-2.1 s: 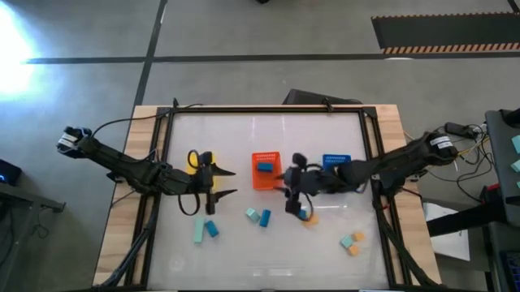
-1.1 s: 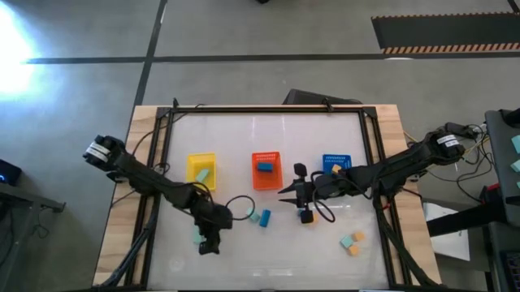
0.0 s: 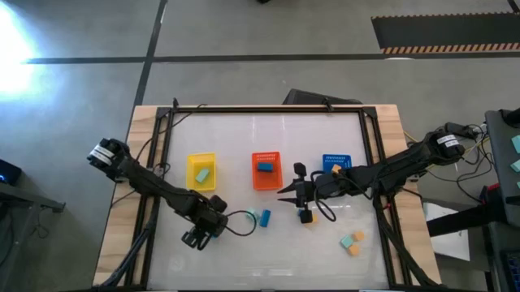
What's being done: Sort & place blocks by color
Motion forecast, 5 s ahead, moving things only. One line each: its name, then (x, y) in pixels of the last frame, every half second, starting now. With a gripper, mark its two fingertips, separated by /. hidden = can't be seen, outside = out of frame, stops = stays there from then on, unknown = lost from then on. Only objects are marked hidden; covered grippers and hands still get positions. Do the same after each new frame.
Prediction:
blue wedge block: (211, 229) (211, 229) (211, 229) (239, 197) (262, 169) (267, 167) (269, 174) (270, 178) stops
robot's left gripper: (216, 227)/(208, 236) (220, 228)/(212, 237) (220, 230)/(216, 235) (252, 189)/(251, 195) (267, 161)/(270, 167) (267, 163)/(271, 169) (268, 164)/(272, 172) (269, 166)/(274, 177) (259, 160)/(262, 173) (244, 156)/(248, 169) (242, 156)/(246, 169)
robot's right gripper: (278, 198)/(277, 194) (278, 198)/(278, 194) (279, 198)/(278, 194) (280, 198)/(280, 195) (294, 205)/(293, 202) (299, 202)/(298, 199) (299, 202)/(298, 199) (298, 201)/(298, 198) (297, 195)/(297, 192) (301, 202)/(301, 200) (306, 215)/(306, 211)

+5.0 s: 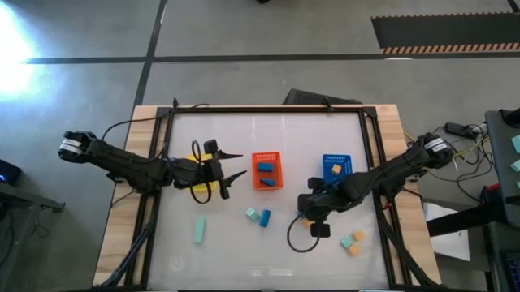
rounded orange block: (311, 220) hidden hidden hidden hidden hidden hidden (336, 179) stops
robot's right gripper: (306, 215)/(306, 211) (318, 225)/(316, 213) (314, 226)/(311, 216) (311, 225)/(309, 219) (324, 215)/(323, 209) (337, 185)/(337, 180) (338, 183)/(339, 175) (328, 182)/(331, 173) (299, 195)/(300, 185) (300, 220)/(302, 210) (300, 218)/(302, 209)

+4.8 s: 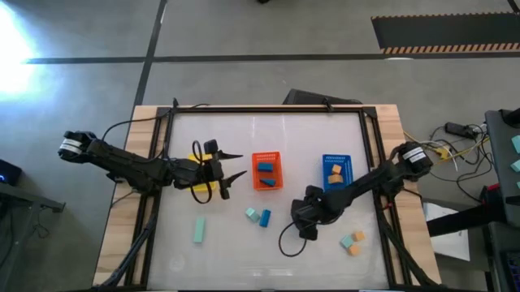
small blue cube: hidden hidden (279, 187) (268, 176) (262, 172) (262, 176) stops
robot's left gripper: (242, 156)/(246, 170) (242, 156)/(246, 170) (242, 156)/(246, 170) (242, 156)/(246, 170) (242, 156)/(246, 170) (242, 156)/(246, 170) (242, 156)/(246, 170) (244, 158)/(248, 171) (247, 157)/(252, 170) (247, 160)/(252, 171) (233, 181)/(241, 188)
robot's right gripper: (301, 220)/(303, 210) (300, 214)/(301, 212) (290, 195)/(290, 195) (263, 165)/(263, 165) (263, 164)/(263, 164) (261, 169)/(263, 163) (265, 175)/(266, 168) (272, 187)/(272, 181) (277, 187)/(277, 183) (285, 166)/(285, 164) (296, 162)/(296, 159)

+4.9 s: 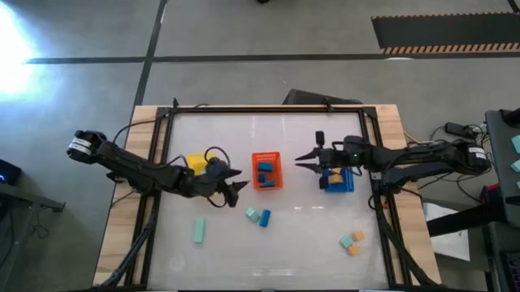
long mint green block: (199, 230) (199, 230) (199, 230) (200, 231) (202, 227) (206, 205) (201, 176) stops
robot's left gripper: (242, 173)/(248, 182) (200, 214)/(208, 219) (196, 224)/(208, 229) (196, 228)/(207, 232) (200, 229)/(206, 231) (207, 200)/(212, 203) (201, 170)/(205, 174) (198, 167)/(206, 172) (227, 167)/(233, 174) (253, 158)/(256, 169) (248, 159)/(250, 170)
robot's right gripper: (295, 163)/(295, 160) (296, 162)/(295, 159) (296, 162)/(296, 160) (296, 162)/(296, 160) (296, 162)/(296, 160) (296, 162)/(296, 160) (296, 162)/(296, 160) (296, 162)/(296, 160) (298, 183)/(297, 180) (325, 216)/(326, 215) (346, 234)/(352, 231)

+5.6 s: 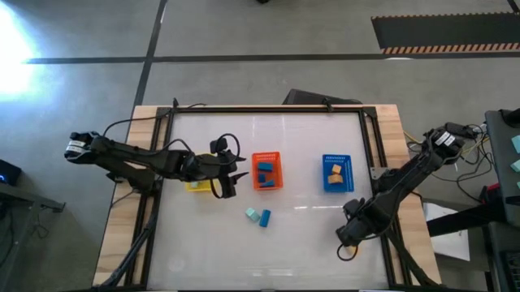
small orange block: hidden hidden hidden hidden hidden hidden (329, 207) (328, 207) (315, 188) hidden hidden
robot's right gripper: (356, 238)/(366, 232) (355, 237)/(365, 232) (355, 240)/(363, 235) (357, 238)/(362, 235) (355, 228)/(360, 225) (334, 212)/(339, 209) (328, 210)/(332, 206) (326, 210)/(331, 207) (313, 192)/(317, 188) (330, 166)/(335, 162) (329, 166)/(337, 161)

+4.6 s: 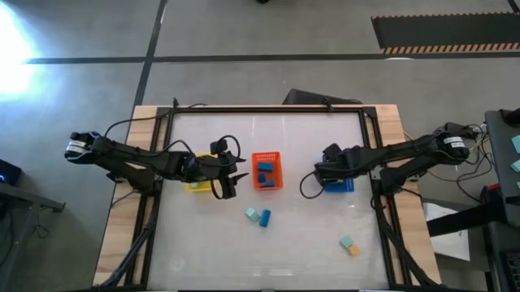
robot's left gripper: (246, 161)/(248, 172) (246, 161)/(248, 172) (246, 161)/(248, 172) (249, 184)/(249, 195) (248, 205)/(247, 215) (252, 206)/(250, 216) (257, 211)/(254, 221) (257, 211)/(254, 221) (257, 210)/(254, 220) (258, 211)/(255, 220) (259, 214)/(257, 220)
robot's right gripper: (330, 165)/(336, 162) (329, 166)/(337, 161) (308, 170)/(314, 164) (289, 177)/(292, 170) (292, 192)/(291, 185) stops

